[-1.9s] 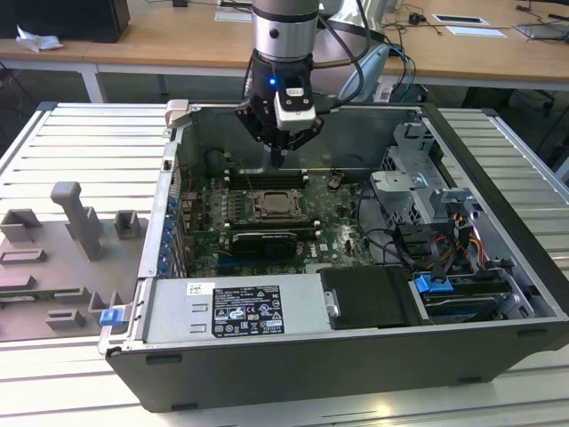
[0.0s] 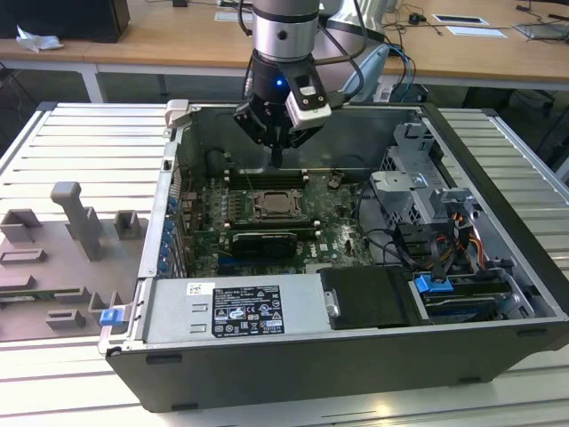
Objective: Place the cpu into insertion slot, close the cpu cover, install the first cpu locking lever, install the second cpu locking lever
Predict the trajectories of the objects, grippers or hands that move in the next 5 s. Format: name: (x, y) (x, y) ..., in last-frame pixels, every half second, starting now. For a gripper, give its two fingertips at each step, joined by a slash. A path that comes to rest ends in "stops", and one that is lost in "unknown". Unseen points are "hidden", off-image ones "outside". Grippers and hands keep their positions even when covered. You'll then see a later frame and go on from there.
gripper: (277, 167)/(277, 167) (277, 167)/(276, 167) (277, 167)/(276, 167) (275, 167)/(275, 167) (267, 168)/(266, 168) (258, 169)/(258, 169) (245, 172)/(244, 172) (237, 178)/(237, 178) (236, 176)/(236, 176) stops

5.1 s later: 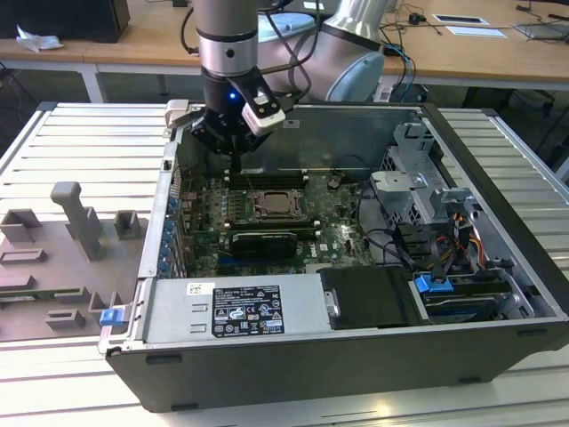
metal cpu locking lever: (248, 178) (252, 177) (261, 179) (272, 183) stops
gripper: (237, 172)/(237, 172) (246, 172)/(246, 172) (257, 173)/(257, 173) (268, 175)/(268, 175) (271, 172)/(271, 172) (272, 175)/(271, 175) (275, 177)/(274, 177) (277, 178)/(277, 178) (279, 179)/(278, 179) stops

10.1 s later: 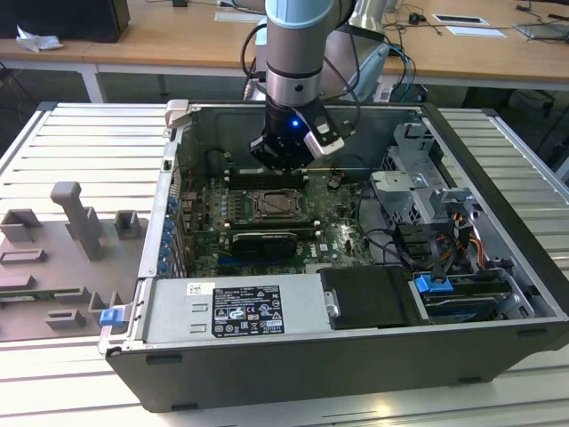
gripper: (286, 185)/(285, 185) (286, 186)/(285, 186) (286, 186)/(285, 186) (286, 187)/(286, 187) (286, 189)/(286, 189) (287, 191)/(286, 191) (288, 184)/(287, 184) (289, 186)/(288, 186) (288, 194)/(288, 194) (289, 203)/(289, 203) (287, 210)/(287, 210)

